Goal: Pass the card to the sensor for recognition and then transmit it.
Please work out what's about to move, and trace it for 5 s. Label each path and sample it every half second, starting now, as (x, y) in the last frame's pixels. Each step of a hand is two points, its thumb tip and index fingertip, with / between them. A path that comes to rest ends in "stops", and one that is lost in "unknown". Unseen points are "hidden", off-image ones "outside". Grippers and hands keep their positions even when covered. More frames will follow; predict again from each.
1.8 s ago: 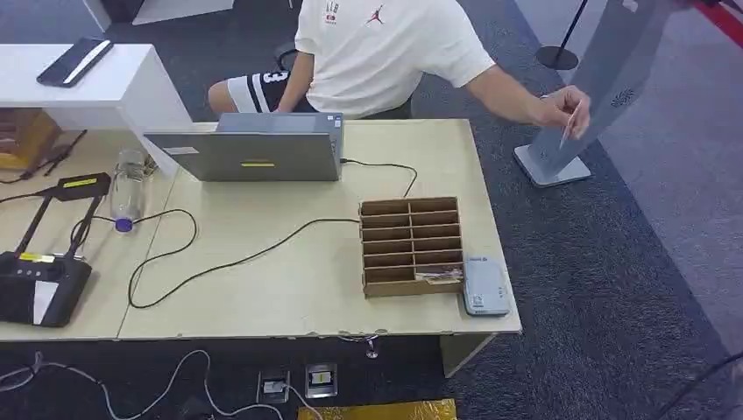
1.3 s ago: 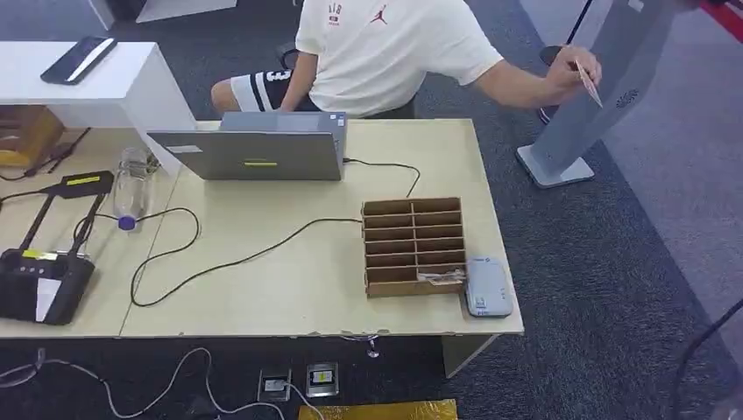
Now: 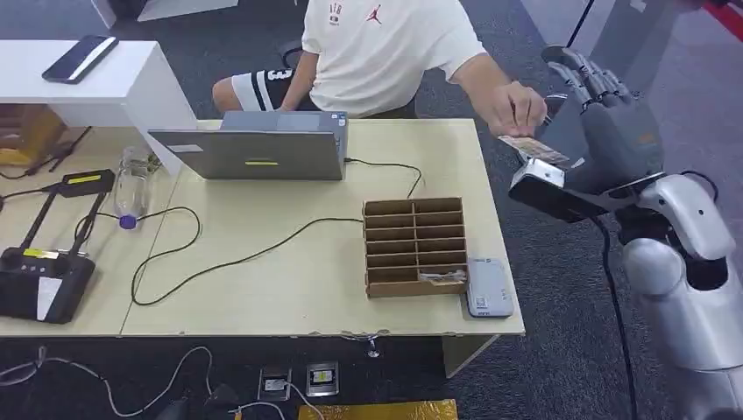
printed ID card: (533, 150) (536, 140) (547, 141) (538, 168) (520, 226) (520, 243) (523, 254) (517, 264) (510, 274) (505, 282) (507, 282)
human hand: (513, 132)/(524, 131) (476, 127)/(487, 126) (397, 110)/(403, 114) (357, 107)/(351, 114) stops
right robot hand: (536, 157)/(549, 64) (530, 146)/(535, 103) (537, 142)/(532, 132) (529, 169)/(523, 161) (510, 228)/(505, 221) (510, 247)/(504, 241) (514, 256)/(508, 252) (508, 268)/(503, 263) (502, 280)/(497, 274) (497, 289)/(492, 283) (498, 289)/(493, 283)

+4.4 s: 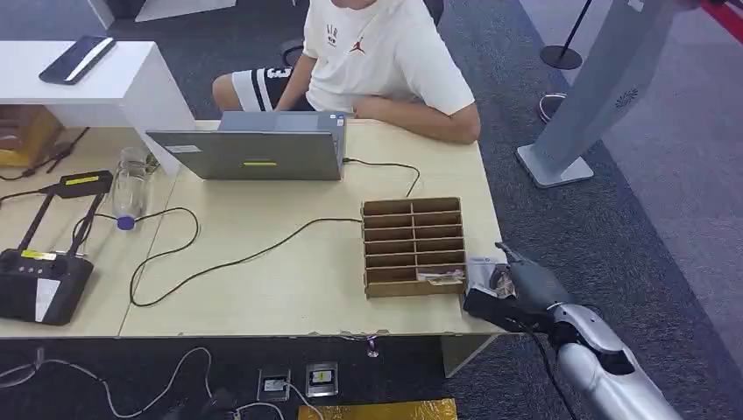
printed ID card: (505, 282) (506, 282) (516, 272) (568, 214) (624, 132) (592, 99) (538, 95) (484, 91) (398, 133) (378, 146) (376, 145)
human hand: (361, 107)/(354, 114) (362, 107)/(355, 114) (360, 103)/(353, 110) (364, 93)/(357, 103) (435, 115)/(444, 131) (478, 124)/(496, 141) (472, 109)/(486, 116) (467, 94)/(476, 91) (404, 126)/(400, 135) (385, 139)/(381, 149) (372, 135)/(370, 144)
right robot hand: (497, 289)/(492, 283) (498, 289)/(493, 283) (507, 278)/(503, 272) (559, 216)/(554, 209) (614, 134)/(607, 127) (583, 101)/(576, 94) (530, 98)/(524, 90) (477, 94)/(471, 86) (458, 121)/(458, 58) (451, 161)/(451, 89) (460, 236)/(450, 163)

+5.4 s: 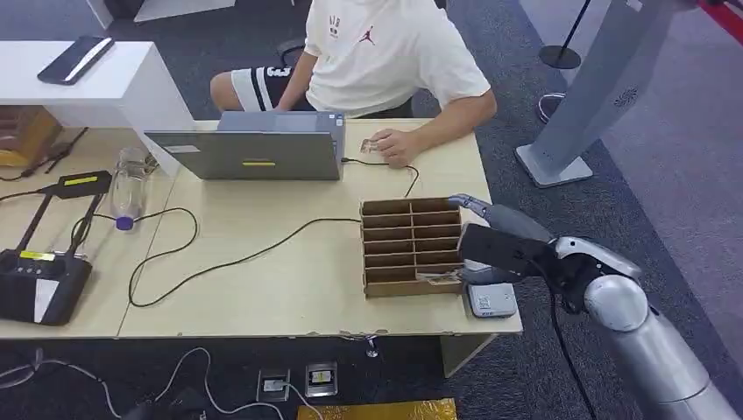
right robot hand: (457, 273)/(448, 198) (443, 290)/(450, 229) (441, 297)/(444, 232) (439, 304)/(438, 236) (437, 310)/(432, 240) (434, 312)/(430, 245) (433, 315)/(429, 249) (434, 317)/(430, 253) (437, 304)/(433, 262) (441, 287)/(433, 282) (442, 282)/(433, 277)

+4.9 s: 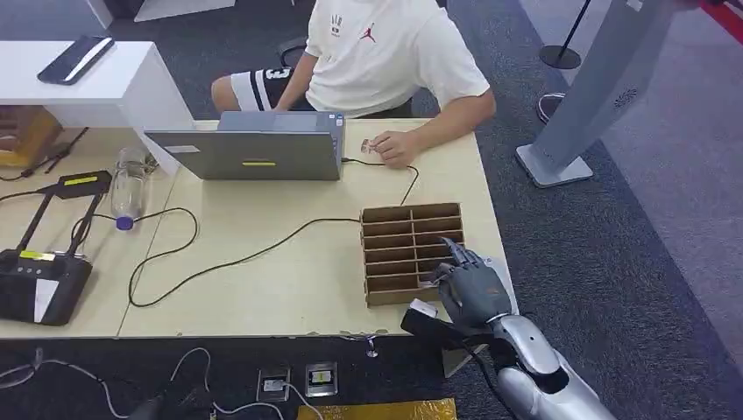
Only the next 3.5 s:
thin tan card: (441, 282) (451, 253) (488, 180) (496, 125) (477, 114) (469, 156) (460, 198) (455, 224)
human hand: (371, 140)/(370, 147) (373, 139)/(373, 146) (395, 134)/(401, 146) (458, 136)/(478, 158) (456, 122)/(476, 125) (460, 157)/(474, 162) (463, 191)/(472, 199) (466, 212)/(471, 222)
right robot hand: (441, 287)/(432, 281) (451, 253)/(443, 248) (484, 176)/(473, 168) (496, 125)/(487, 120) (479, 114)/(471, 106) (550, 107)/(561, 94) (620, 99)/(650, 82) (662, 95)/(704, 75)

